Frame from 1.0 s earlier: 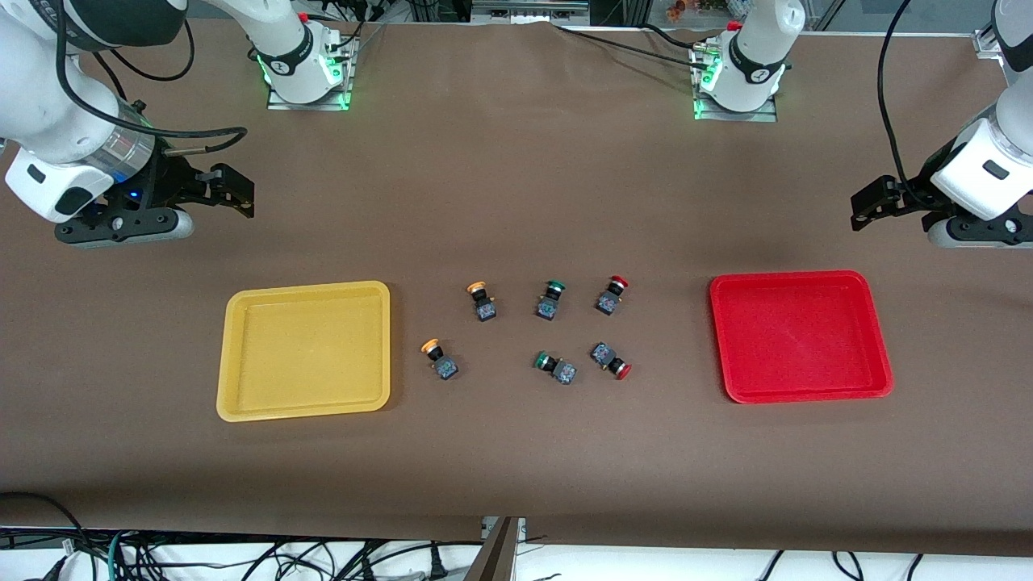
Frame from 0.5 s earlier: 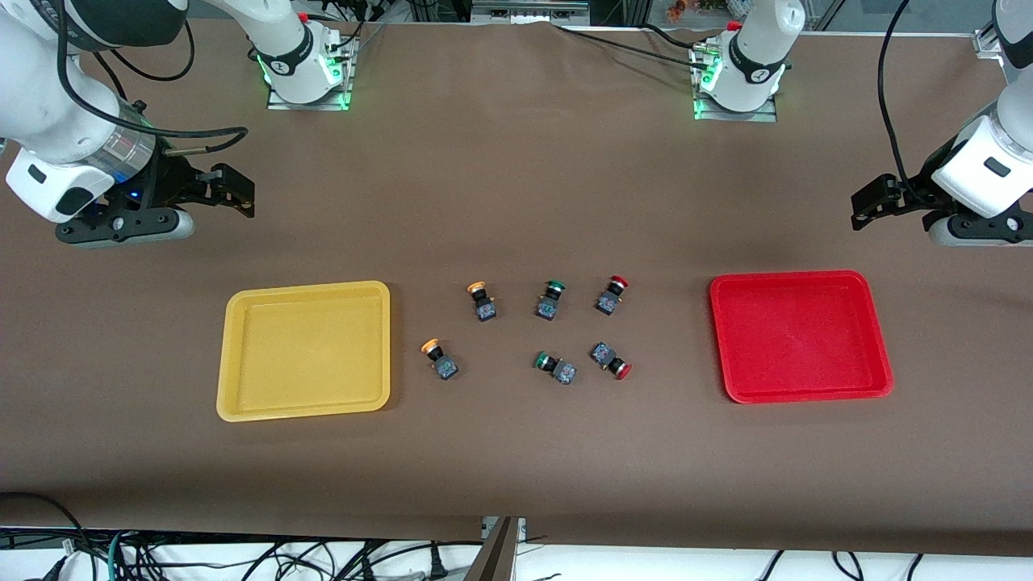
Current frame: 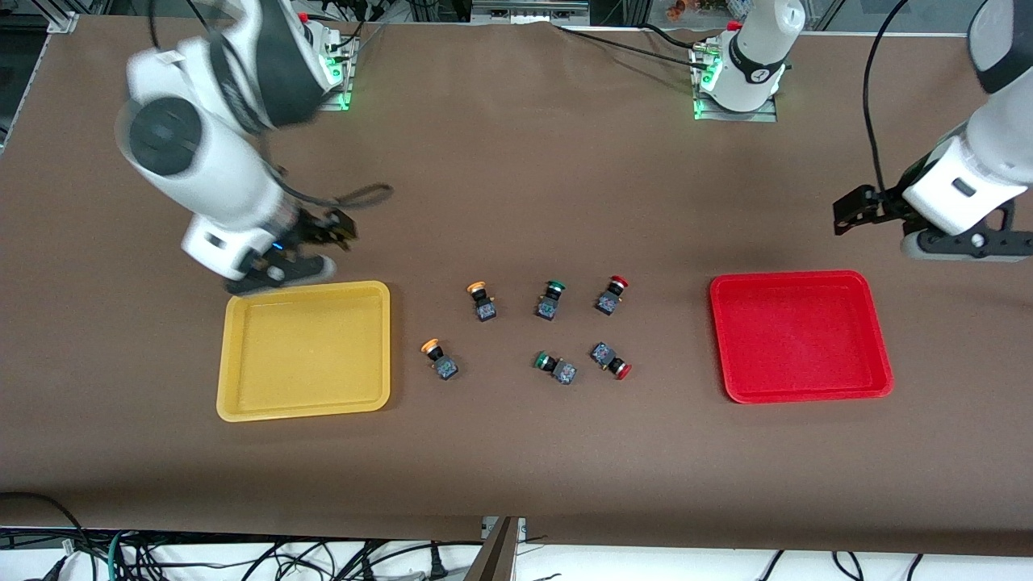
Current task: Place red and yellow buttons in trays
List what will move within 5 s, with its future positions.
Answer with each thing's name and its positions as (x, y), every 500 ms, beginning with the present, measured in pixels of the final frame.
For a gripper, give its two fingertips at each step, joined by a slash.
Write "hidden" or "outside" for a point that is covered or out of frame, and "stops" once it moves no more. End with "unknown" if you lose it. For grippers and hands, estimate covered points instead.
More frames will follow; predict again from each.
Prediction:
yellow push button: (439, 358) (439, 358) hidden hidden hidden (320, 363) hidden (320, 363) (320, 363) hidden hidden
robot's left gripper: (836, 229)/(900, 231) (740, 293)/(793, 290) (642, 355)/(680, 330) (596, 369)/(628, 342) (598, 363)/(616, 348) (627, 366)/(642, 355) (756, 336)/(778, 332) (770, 338)/(790, 338) (747, 327)/(793, 330) (651, 293)/(697, 308) (602, 301)/(641, 321)
robot's right gripper: (291, 262)/(346, 249) (390, 350)/(434, 331) (420, 372)/(459, 354) (424, 364)/(445, 356) (360, 354)/(379, 344) (300, 368)/(320, 357) (345, 351)/(388, 333) (445, 309)/(487, 299) (463, 302)/(492, 297) (427, 313)/(445, 308) (337, 333)/(355, 327)

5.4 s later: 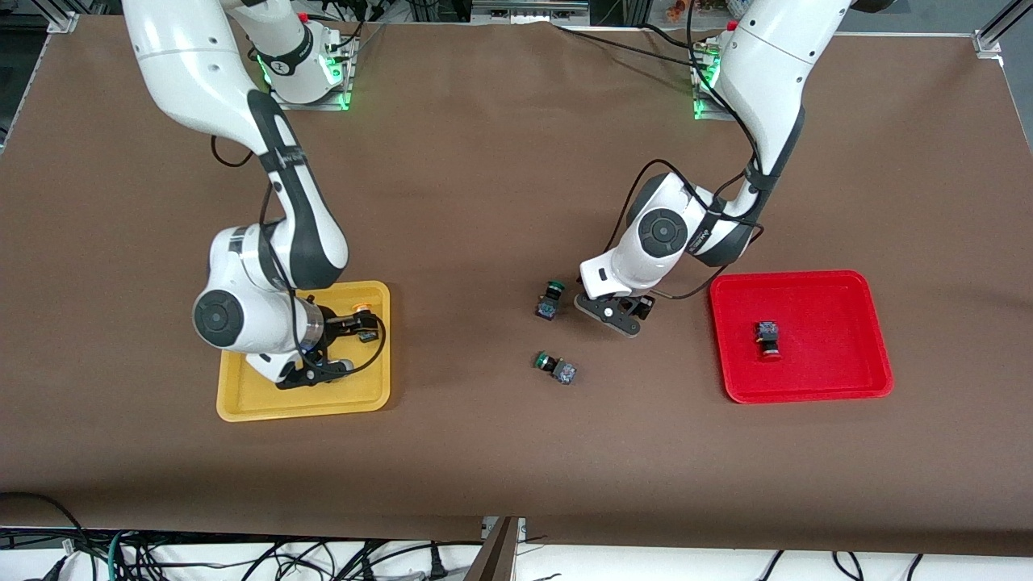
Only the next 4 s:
robot's left gripper: (589, 292)/(626, 313) (591, 292)/(616, 307) (629, 268)/(646, 278) (757, 284)/(779, 293) (841, 335)/(862, 345) (815, 332)/(845, 346) (836, 293)/(888, 311) (854, 242)/(920, 250) (858, 226)/(925, 227)
robot's right gripper: (333, 334)/(370, 326) (262, 290)/(318, 279) (201, 231)/(260, 223) (193, 226)/(252, 219) stops

